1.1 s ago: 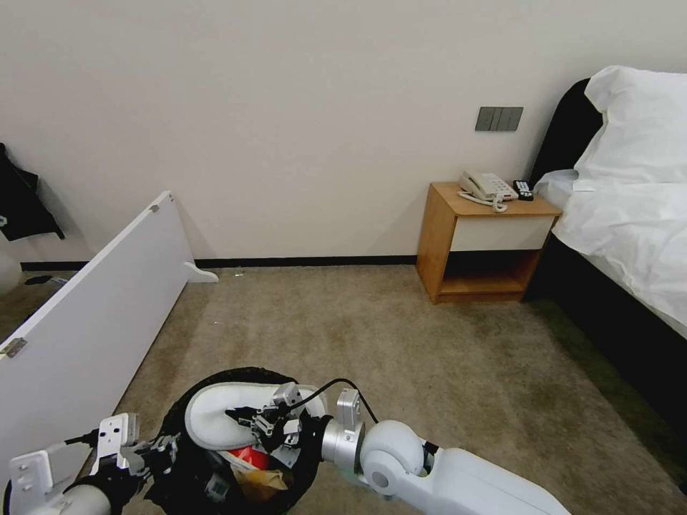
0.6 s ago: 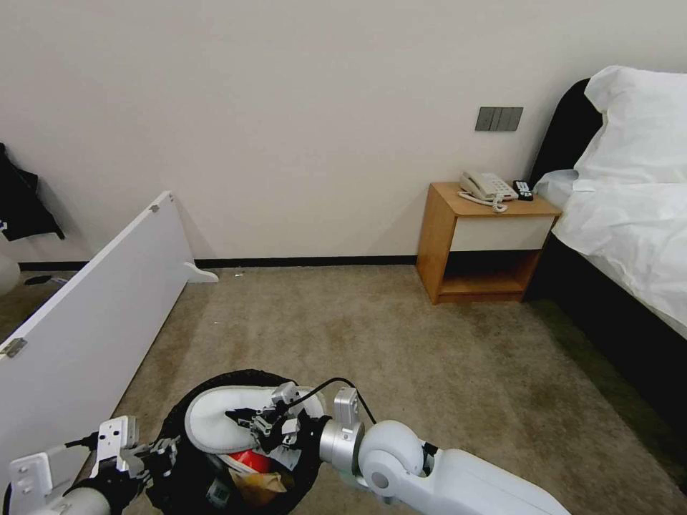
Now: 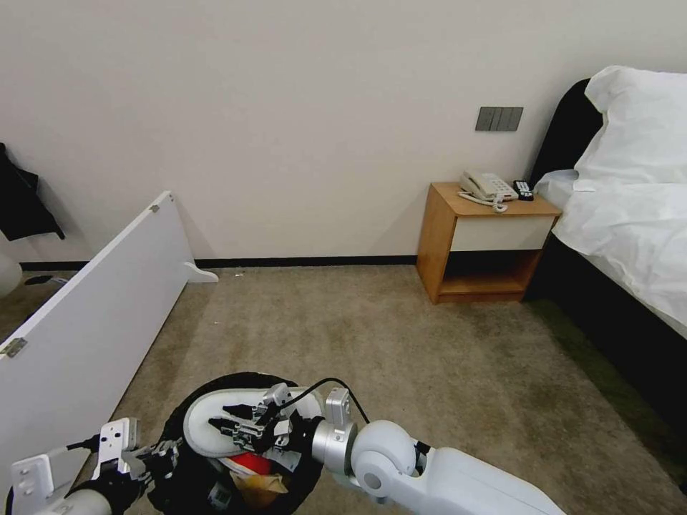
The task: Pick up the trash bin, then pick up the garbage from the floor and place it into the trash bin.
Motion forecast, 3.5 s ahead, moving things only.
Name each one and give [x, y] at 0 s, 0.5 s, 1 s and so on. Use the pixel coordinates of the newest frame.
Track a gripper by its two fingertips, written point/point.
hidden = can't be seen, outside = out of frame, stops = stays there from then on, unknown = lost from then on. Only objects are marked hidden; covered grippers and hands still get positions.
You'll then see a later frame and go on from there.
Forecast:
white slipper: [251, 421] [253, 420] [252, 417] [252, 417] [252, 414] [251, 411] [245, 395] [234, 386]
trash bin with black liner: [238, 461] [239, 460] [240, 456] [241, 455] [242, 454] [240, 450] [232, 436] [222, 425]
robot's left gripper: [180, 434]/[182, 433] [181, 433]/[184, 432] [180, 432]/[182, 432] [179, 435]/[182, 434] [180, 434]/[182, 433] [180, 430]/[182, 429] [170, 419]/[172, 418] [159, 410]/[161, 409]
robot's right gripper: [229, 413]/[215, 426] [238, 403]/[204, 436] [242, 386]/[205, 423] [245, 371]/[207, 407] [238, 354]/[200, 390] [239, 332]/[200, 367] [374, 249]/[338, 258] [484, 291]/[439, 292]

